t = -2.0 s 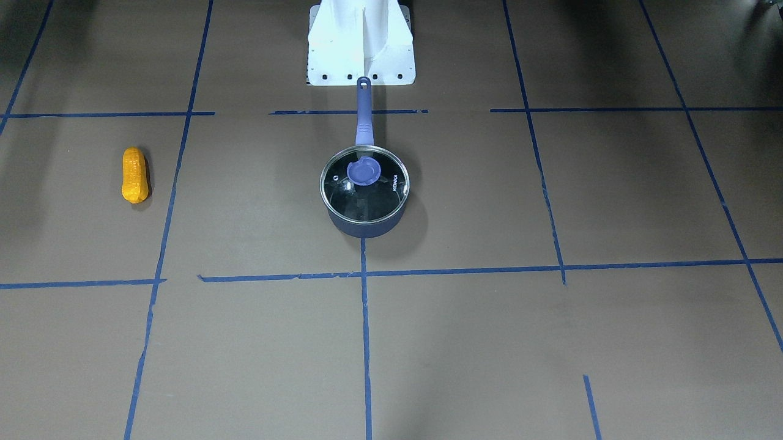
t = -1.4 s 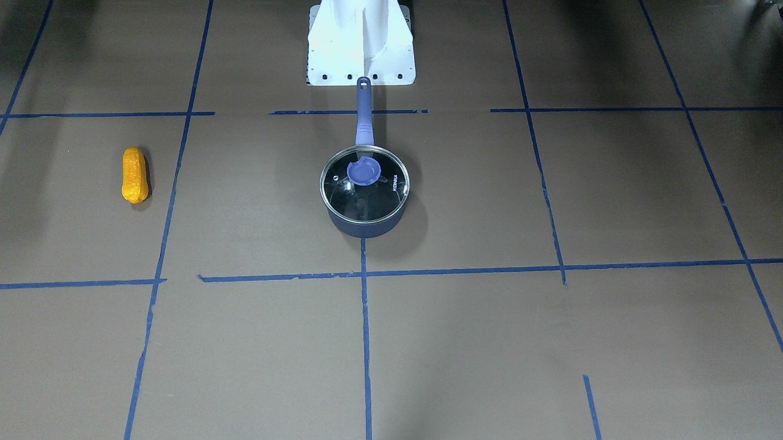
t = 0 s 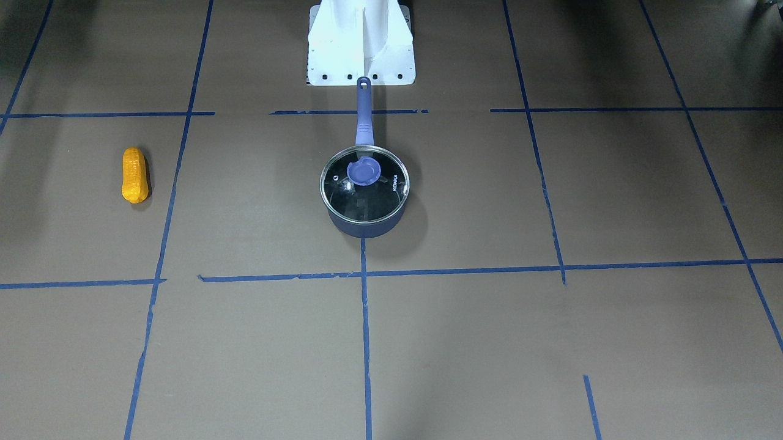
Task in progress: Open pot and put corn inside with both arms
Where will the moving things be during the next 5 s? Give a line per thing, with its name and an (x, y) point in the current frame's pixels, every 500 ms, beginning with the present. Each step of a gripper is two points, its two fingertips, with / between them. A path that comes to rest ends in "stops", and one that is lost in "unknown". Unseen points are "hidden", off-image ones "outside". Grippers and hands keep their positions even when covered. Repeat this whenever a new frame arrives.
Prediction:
glass lid with blue knob: (365, 183) (365, 183) (365, 183) (365, 183) (365, 183) (365, 183) (365, 183) (365, 183) (365, 183) (364, 183) (387, 182)
robot's left gripper: outside outside outside/(765, 132) (728, 147)/(679, 135) (567, 143)/(518, 134) (453, 151)/(403, 144) (393, 169)/(344, 168) (388, 177)/(341, 178) (388, 177)/(342, 179) (383, 176)/(344, 178) (384, 172)/(350, 172)

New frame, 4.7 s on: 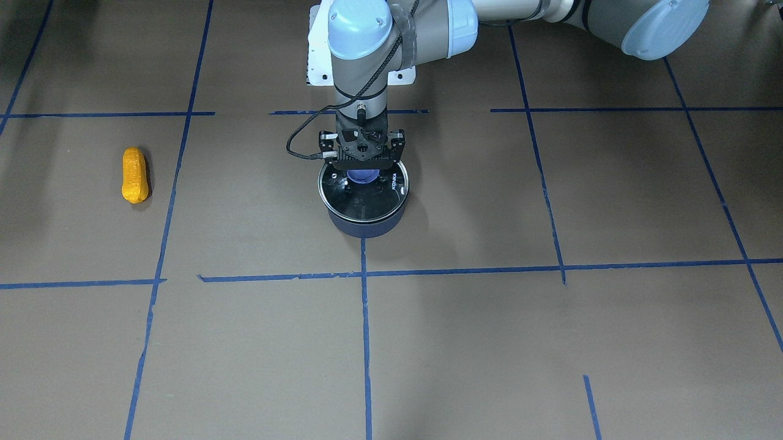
glass lid with blue knob: (363, 182) (409, 182) (454, 181) (500, 181) (503, 183) stops
robot's left gripper: (379, 176)/(346, 176) (425, 163)/(390, 162) (512, 164)/(480, 161) (520, 174)/(490, 172) (522, 179)/(493, 178) (525, 176)/(487, 174) (574, 167)/(530, 162) (642, 159)/(596, 153) (649, 159)/(603, 152) stops
robot's right gripper: outside outside outside outside outside outside (1, 136)/outside (90, 155)/(44, 166) (141, 162)/(99, 172) (152, 169)/(112, 178) (153, 179)/(130, 185)

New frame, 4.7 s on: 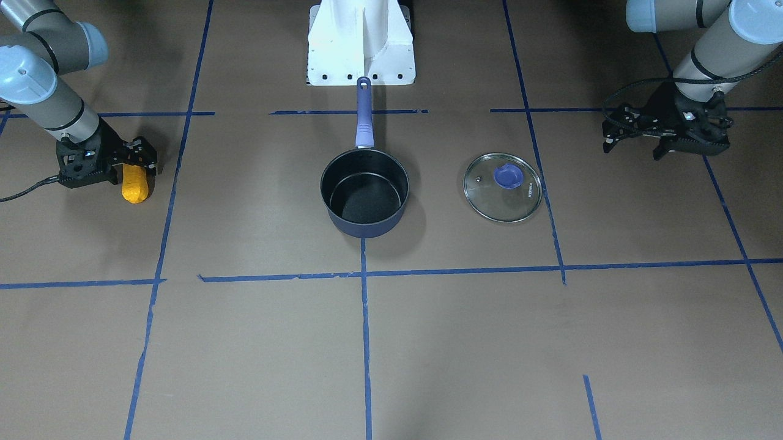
yellow corn cob: (135, 175) (140, 173) (228, 163) (310, 158) (329, 171) (347, 184) (363, 196) stops
robot's left gripper: (652, 156)/(606, 150) (652, 156)/(606, 149) (655, 155)/(609, 149) (658, 154)/(612, 148) (659, 154)/(612, 149) (659, 155)/(613, 149) (673, 155)/(626, 149) (753, 148)/(701, 139) outside/(780, 123) outside outside
robot's right gripper: (157, 174)/(119, 184) (155, 176)/(138, 181) (226, 167)/(208, 171) (342, 156)/(324, 158) (369, 169)/(351, 171) (378, 174)/(353, 175) (309, 161)/(266, 165) (101, 158)/(53, 168) outside outside outside

